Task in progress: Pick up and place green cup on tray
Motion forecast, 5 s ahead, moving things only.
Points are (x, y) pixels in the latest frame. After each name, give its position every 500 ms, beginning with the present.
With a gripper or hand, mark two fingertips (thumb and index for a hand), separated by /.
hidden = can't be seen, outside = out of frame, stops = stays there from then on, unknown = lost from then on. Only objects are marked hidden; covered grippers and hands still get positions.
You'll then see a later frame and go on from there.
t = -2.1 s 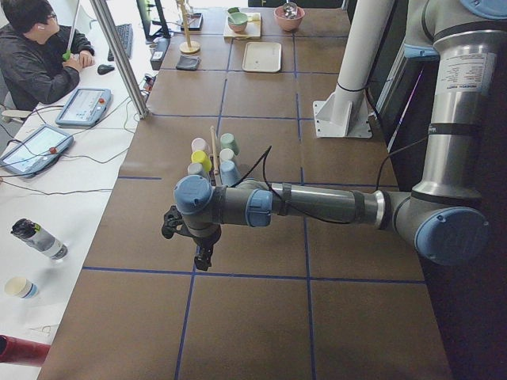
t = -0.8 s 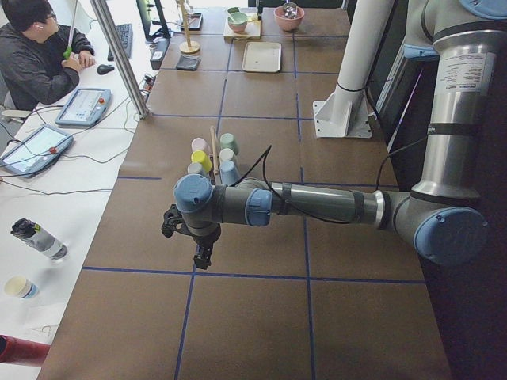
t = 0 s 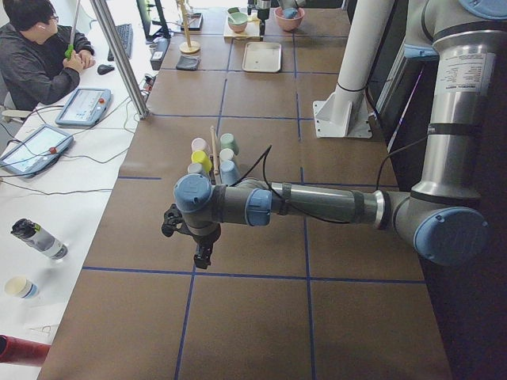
cream tray: (262, 57) (263, 57) (265, 58) (266, 58) (264, 59) (257, 61) (239, 67) (241, 89) (246, 107) (253, 115) (253, 116)
green-handled stick: (74, 32) (76, 32) (79, 32) (82, 32) (81, 32) (83, 33) (84, 33) (84, 33) (83, 32) (81, 32) (76, 33)
hand on the right: (79, 55)/(83, 64) (79, 55)/(84, 64) (78, 55)/(84, 64) (78, 55)/(85, 63) (78, 54)/(85, 63) (80, 51)/(86, 59) (82, 45)/(85, 50) (80, 40)/(81, 45) (78, 37)/(77, 42) (76, 37)/(74, 42) (71, 36)/(71, 41)
robot's right gripper: (262, 41)/(261, 36) (265, 45)/(264, 41) (265, 46)/(265, 43) (265, 45)/(265, 45) (264, 45)/(264, 44) (258, 45)/(258, 45) (245, 53)/(245, 53) (240, 72)/(240, 72) (252, 91)/(252, 91) (257, 96)/(257, 96) (252, 91)/(252, 86)

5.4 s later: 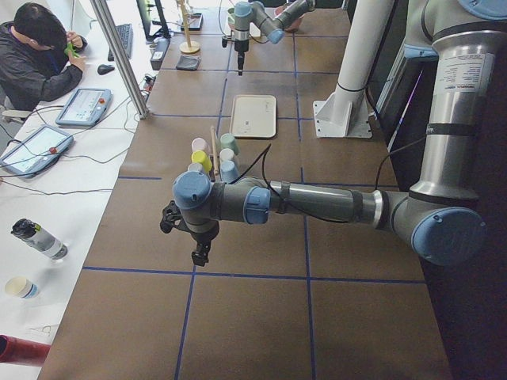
hand on the right: (68, 36)/(68, 41) (68, 41)/(70, 46) (70, 41)/(72, 47) (71, 41)/(73, 47) (71, 42)/(74, 48) (71, 42)/(74, 48) (72, 42)/(74, 49) (72, 43)/(74, 49) (73, 43)/(75, 49) (74, 43)/(77, 50) (76, 46)/(80, 54)
robot's left gripper: (205, 260)/(215, 233) (202, 257)/(213, 231) (201, 258)/(212, 232) (197, 253)/(209, 227) (187, 233)/(202, 210) (165, 170)/(187, 155) (175, 130)/(198, 123) (203, 112)/(225, 113) (211, 113)/(231, 122) (218, 115)/(236, 127) (223, 118)/(240, 131)
robot's right gripper: (240, 75)/(241, 68) (235, 44)/(232, 36) (242, 10)/(238, 2) (258, 0)/outside outside stops

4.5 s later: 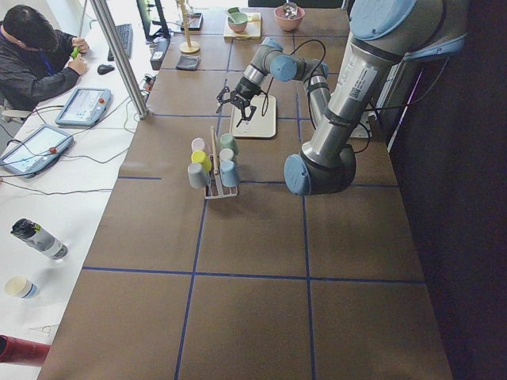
hand on the right: (74, 43)/(77, 50) (76, 46)/(80, 54) (78, 50)/(82, 58) (80, 53)/(85, 61) stops
robot's left gripper: (218, 115)/(236, 127) (223, 118)/(240, 131) (221, 121)/(237, 133) (221, 124)/(236, 136) (223, 131)/(238, 142) (222, 136)/(237, 148) (220, 141)/(235, 152) (220, 148)/(234, 160) (220, 149)/(234, 161) (220, 149)/(233, 160) (220, 146)/(230, 155)

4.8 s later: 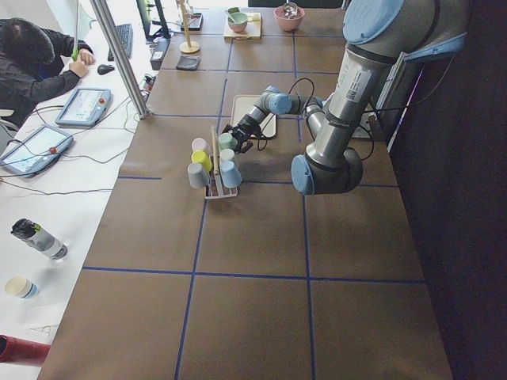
green cup: (227, 143) (225, 138) (225, 129) (227, 118) (229, 106) (233, 97) (238, 89) (238, 87) (237, 87) (240, 101) (245, 112)
robot's left gripper: (220, 148)/(231, 158) (219, 142)/(229, 151) (218, 135)/(228, 145) (218, 124)/(229, 134) (219, 108)/(231, 119) (224, 95)/(236, 104) (226, 86)/(238, 88) (226, 79)/(236, 76) (227, 85)/(236, 79) (229, 101)/(239, 94) (235, 110)/(244, 104)

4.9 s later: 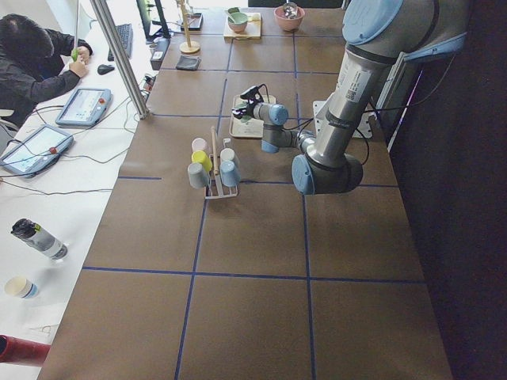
robot's left gripper: (234, 110)/(244, 103) (238, 110)/(247, 103) (238, 108)/(248, 101) (238, 109)/(249, 101) (238, 109)/(249, 101) (238, 110)/(249, 102) (240, 110)/(252, 102) (241, 110)/(254, 101) (234, 97)/(248, 88) (225, 89)/(240, 81) (223, 89)/(238, 82)

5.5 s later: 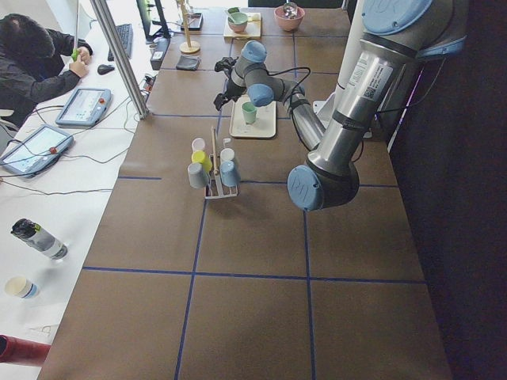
robot's left gripper: (218, 109)/(233, 101) (189, 115)/(210, 115) (165, 144)/(189, 139) (165, 223)/(184, 202) (191, 262)/(201, 236) (230, 286)/(233, 257) (241, 292)/(243, 263) (240, 291)/(242, 263) (231, 284)/(234, 254) (224, 276)/(228, 246) (227, 277)/(231, 246)
robot's right gripper: outside outside outside outside (269, 1)/outside (271, 1)/outside (273, 2)/outside (271, 2)/outside (268, 1)/outside stops

